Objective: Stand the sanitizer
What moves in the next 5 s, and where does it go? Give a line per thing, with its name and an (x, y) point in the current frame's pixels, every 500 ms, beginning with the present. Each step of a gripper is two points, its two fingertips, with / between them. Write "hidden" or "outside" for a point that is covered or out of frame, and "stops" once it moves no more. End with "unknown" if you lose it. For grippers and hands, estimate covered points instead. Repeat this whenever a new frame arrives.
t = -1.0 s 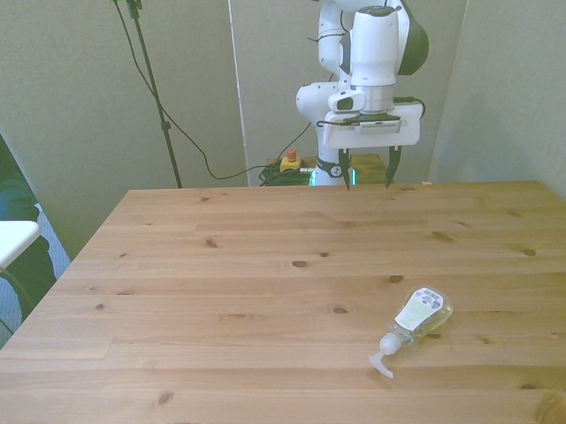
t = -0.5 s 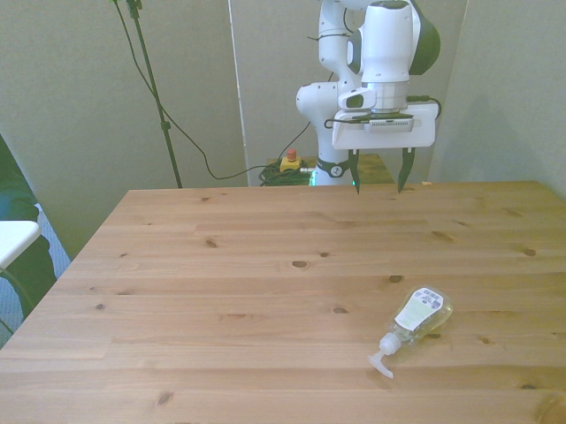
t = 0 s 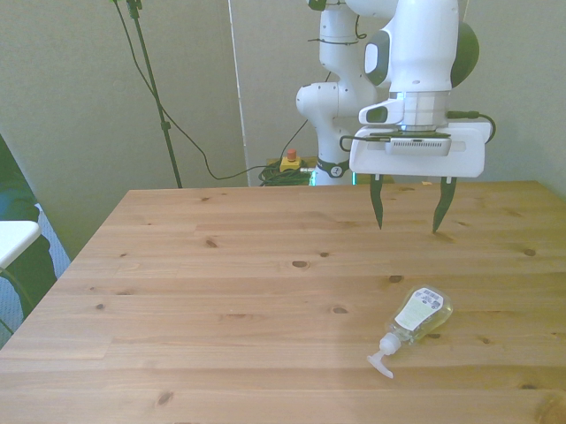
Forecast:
clear sanitizer pump bottle: (414, 324) (414, 324) (414, 324) (414, 324) (412, 323) (409, 320) (405, 316) (395, 302) (373, 270) (361, 264) (356, 264)
robot gripper: (380, 230)/(433, 233) (384, 282)/(443, 293) (378, 323)/(440, 342) (367, 334)/(424, 354) (364, 340)/(414, 358) (369, 341)/(404, 354) (373, 343)/(394, 349) (367, 315)/(389, 322) (350, 264)/(371, 270) (342, 249)/(362, 256) (335, 247)/(354, 255)

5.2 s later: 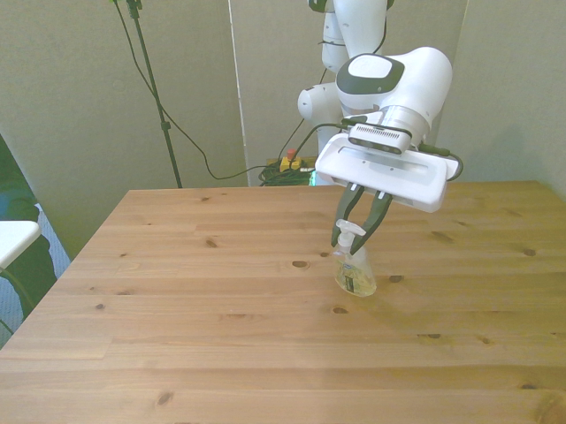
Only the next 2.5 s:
clear sanitizer pump bottle: (355, 264) (347, 283) (347, 309) (347, 324) stops
robot gripper: (333, 246)/(351, 255) (325, 266)/(344, 276) (327, 287)/(347, 299) (329, 300)/(349, 313) (330, 296)/(355, 312) (330, 291)/(363, 311)

